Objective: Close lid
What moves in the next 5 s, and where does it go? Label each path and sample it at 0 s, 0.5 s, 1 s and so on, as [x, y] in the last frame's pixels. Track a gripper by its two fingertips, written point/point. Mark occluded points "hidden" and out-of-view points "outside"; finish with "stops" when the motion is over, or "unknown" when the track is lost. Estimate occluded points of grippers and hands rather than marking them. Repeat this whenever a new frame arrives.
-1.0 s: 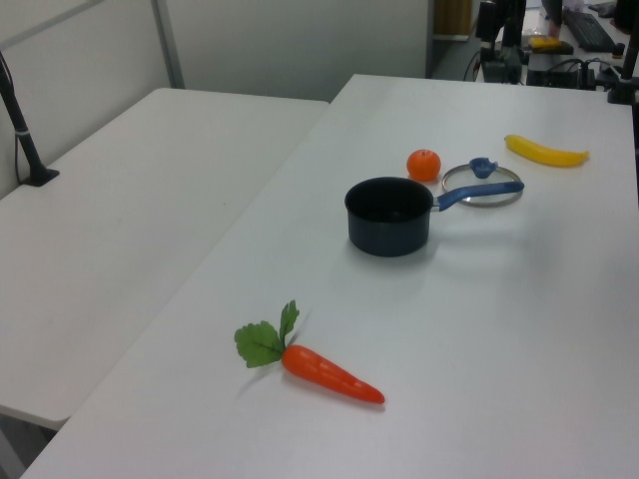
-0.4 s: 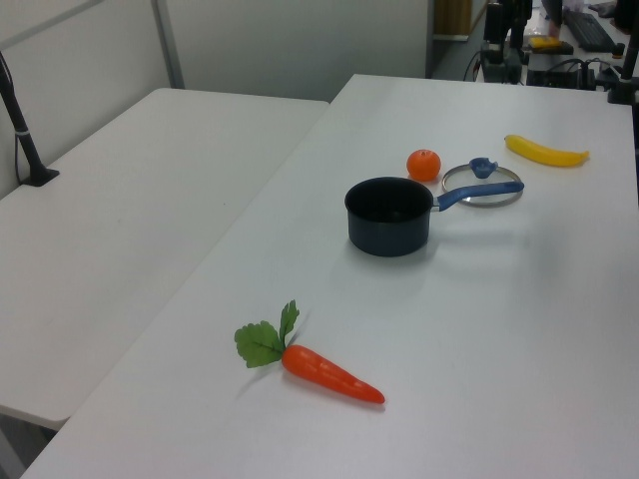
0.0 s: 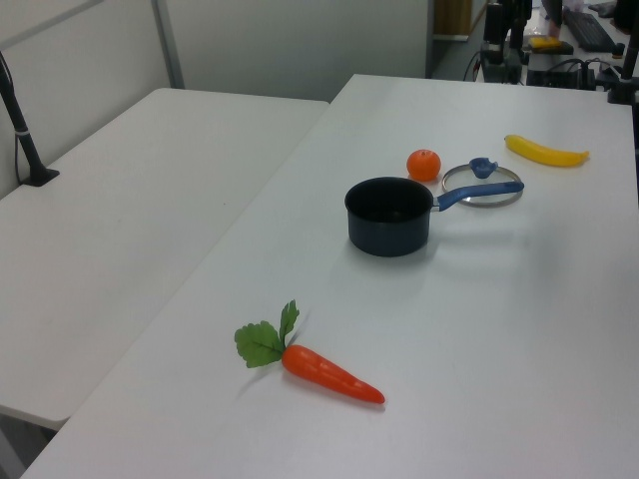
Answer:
gripper: [514, 49]/[495, 64] [514, 50]/[495, 65] [514, 51]/[494, 66] [514, 51]/[492, 66] [518, 56]/[490, 66] [505, 117]/[479, 130] [506, 138]/[481, 151] [497, 151]/[473, 164] [494, 156]/[469, 170] [496, 163]/[473, 175] [493, 166]/[476, 175]

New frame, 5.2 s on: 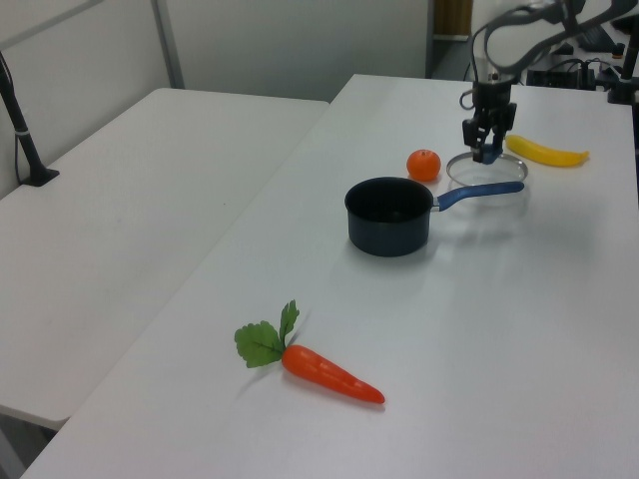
glass lid with blue knob: [487, 170] [470, 128] [437, 137] [406, 168] [394, 184] [391, 192] stops
gripper: [495, 154]/[478, 162] [482, 111]/[463, 118] [444, 117]/[424, 123] [414, 156]/[392, 164] [403, 170]/[380, 178] [402, 175]/[380, 182] [402, 177]/[379, 185] [402, 178]/[379, 186] [407, 167]/[372, 180] [454, 95]/[426, 110] [509, 59]/[489, 72]

